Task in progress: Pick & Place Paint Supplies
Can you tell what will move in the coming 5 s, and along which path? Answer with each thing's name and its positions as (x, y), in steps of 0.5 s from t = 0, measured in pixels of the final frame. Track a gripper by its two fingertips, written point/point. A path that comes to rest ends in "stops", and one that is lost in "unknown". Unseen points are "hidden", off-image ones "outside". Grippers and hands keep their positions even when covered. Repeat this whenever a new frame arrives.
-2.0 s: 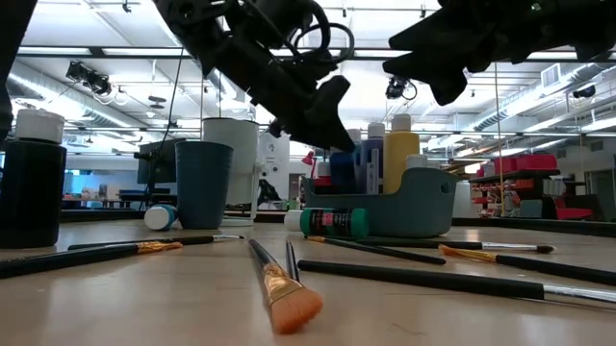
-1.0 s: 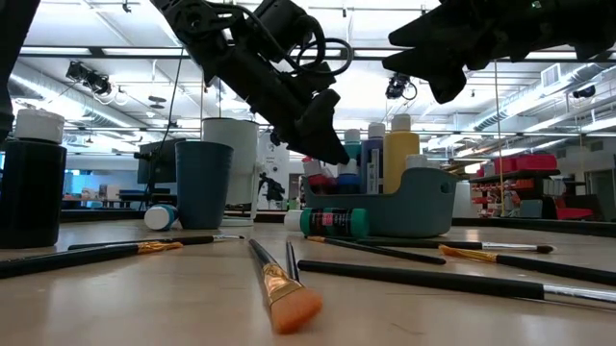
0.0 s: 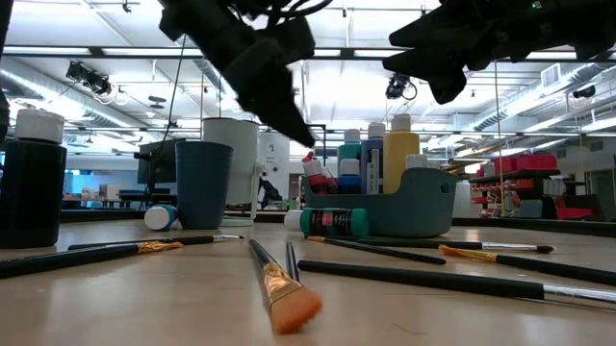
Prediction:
green paint bottle: (327, 222) (327, 222) (331, 216) (335, 209) (339, 202) (344, 188) (349, 173) (358, 167) (368, 175) (389, 190) (389, 190)
robot's left gripper: (312, 147)/(312, 145) (298, 184)/(297, 188) (301, 208)/(300, 214) (301, 235)/(298, 240) (307, 225)/(303, 229) (334, 119)/(327, 134) (354, 113)/(341, 130) (356, 144)/(341, 156) (376, 149)/(359, 163) (406, 107)/(389, 137) (367, 88)/(368, 112)
robot's right gripper: (389, 42)/(383, 65) (389, 42)/(383, 64) (390, 46)/(384, 69) (390, 48)/(384, 70) (390, 48)/(384, 70) outside/(400, 18) outside/(413, 10) outside/(405, 23) (422, 3)/(406, 34) stops

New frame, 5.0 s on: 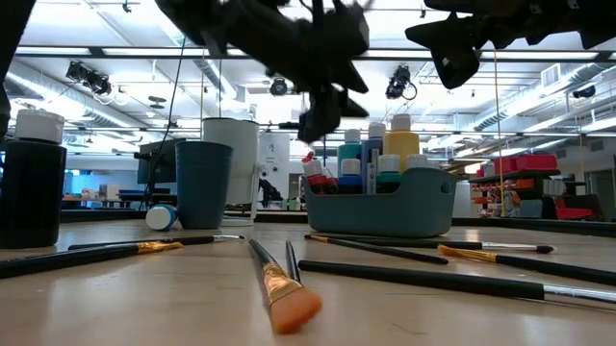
black paint bottle: (32, 180) (32, 180) (32, 180) (32, 180) (32, 180) (32, 180) (35, 180) (53, 176) (85, 150) (185, 83) (287, 51)
robot's left gripper: (367, 88)/(368, 112) (307, 5)/(308, 4) outside outside (111, 62)/(58, 34) (96, 109)/(45, 79) (77, 129)/(18, 103) (85, 141)/(24, 122) (100, 130)/(67, 121) (179, 17)/(157, 7) (297, 20)/(295, 12)
robot's right gripper: (423, 5)/(406, 35) (423, 5)/(406, 35) (423, 5)/(406, 35) (423, 5)/(406, 35) (423, 6)/(405, 34) outside outside/(390, 11) outside/(390, 11) outside/(390, 11) outside (306, 18)/(308, 37)

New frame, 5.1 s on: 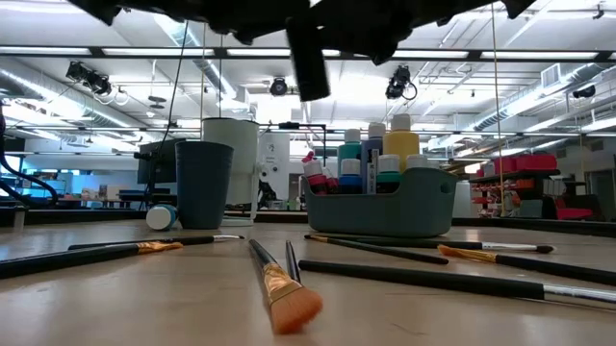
black paint bottle: (305, 51) (332, 34) (336, 43) (335, 26) (334, 9) (333, 2) (333, 2) (332, 1) (330, 0) (331, 4) (332, 9)
robot's left gripper: (312, 16)/(310, 7) outside outside (296, 40)/(298, 30) (322, 65)/(328, 60) (338, 33)/(346, 12) (345, 38)/(350, 18) (344, 43)/(348, 28) (343, 46)/(347, 32) (343, 44)/(347, 30) (342, 50)/(346, 36)
robot's right gripper: (306, 20)/(309, 42) (309, 32)/(311, 48) (312, 49)/(318, 60) outside/(306, 7) outside/(312, 7) outside/(317, 13) outside/(312, 2) outside outside outside outside

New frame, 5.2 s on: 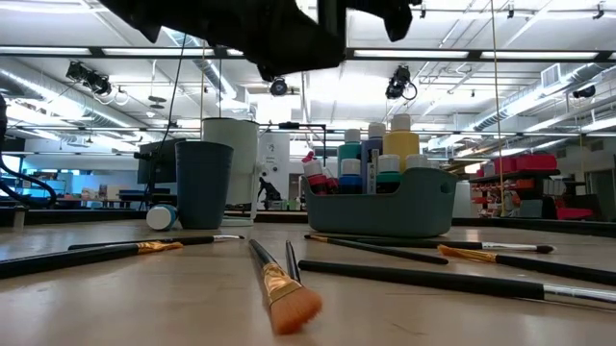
green paint bottle: (389, 190) (389, 190) (389, 190) (392, 190) hidden hidden (402, 189) stops
black paint bottle: (332, 12) (350, 80) (345, 126) (354, 155) (364, 172) (373, 187) (377, 191) stops
robot's left gripper: (338, 61)/(343, 48) (314, 103)/(324, 96) (314, 103)/(324, 96) (314, 103)/(324, 96) (314, 103)/(324, 96) (314, 103)/(324, 96) (314, 102)/(324, 96) (236, 63)/(240, 49) (160, 135)/(176, 125) (138, 187)/(163, 174) (150, 227)/(175, 217)
robot's right gripper: outside (336, 52)/(343, 58) (329, 99)/(338, 100) (335, 131)/(343, 131) (346, 151)/(353, 150) (346, 155)/(355, 153) (331, 115)/(339, 120) (332, 71)/(333, 85) (327, 53)/(328, 70) (327, 56)/(328, 71) (316, 43)/(316, 54)

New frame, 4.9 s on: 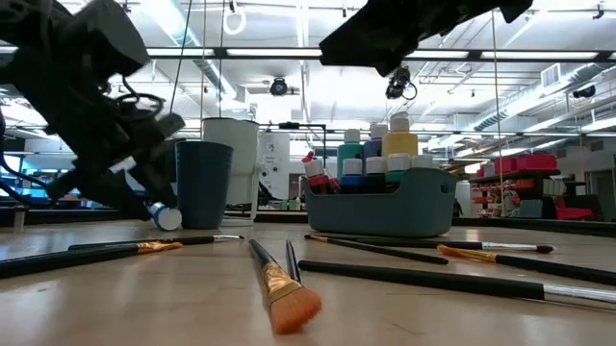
light blue paint bottle: (164, 215) (168, 217) (168, 217) (164, 216) (159, 216) (155, 216) (152, 216) (152, 216) (154, 216) (156, 216) (195, 166)
blue plastic cup: (203, 185) (203, 185) (203, 185) (211, 185) (223, 186) (231, 186) stops
robot's left gripper: (149, 220)/(174, 208) (143, 231)/(168, 222) (167, 189)/(170, 189) (175, 185)/(166, 194) (186, 203)/(168, 222) (174, 224)/(157, 234) (169, 197)/(159, 203) (108, 208)/(112, 218) (133, 212)/(135, 221) (128, 228)/(129, 235) (160, 192)/(160, 187)
robot's right gripper: (321, 49)/(321, 61) (311, 42)/(313, 51) (313, 39)/(313, 52) (314, 34)/(312, 48) stops

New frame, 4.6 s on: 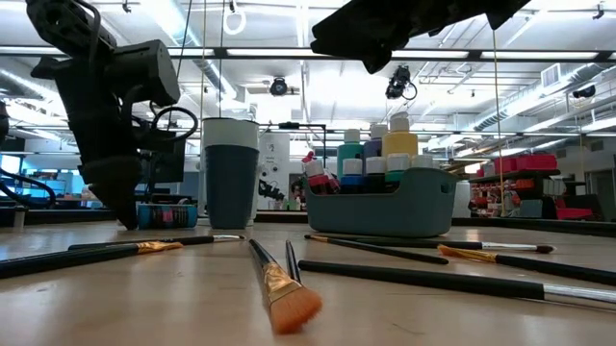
light blue paint bottle: (157, 216) (205, 153) (269, 90) (295, 55) (301, 41) (306, 28) (329, 45) (367, 16) (367, 22) (359, 32) (350, 51)
robot's left gripper: (128, 230)/(128, 235) (176, 169)/(174, 162) (247, 107)/(253, 90) (277, 71)/(285, 45) (286, 54)/(293, 24) (292, 38)/(297, 2) outside outside (343, 15)/(338, 7) (349, 4)/outside (346, 17)/(346, 11)
robot's right gripper: (314, 34)/(312, 48) (314, 30)/(312, 44) (300, 32)/(296, 26) (298, 58)/(292, 31) (295, 65)/(292, 39) (296, 69)/(295, 61) (318, 105)/(315, 101) (354, 67)/(353, 63) (350, 78)/(349, 81) (343, 74)/(343, 78) (341, 76)/(340, 79)

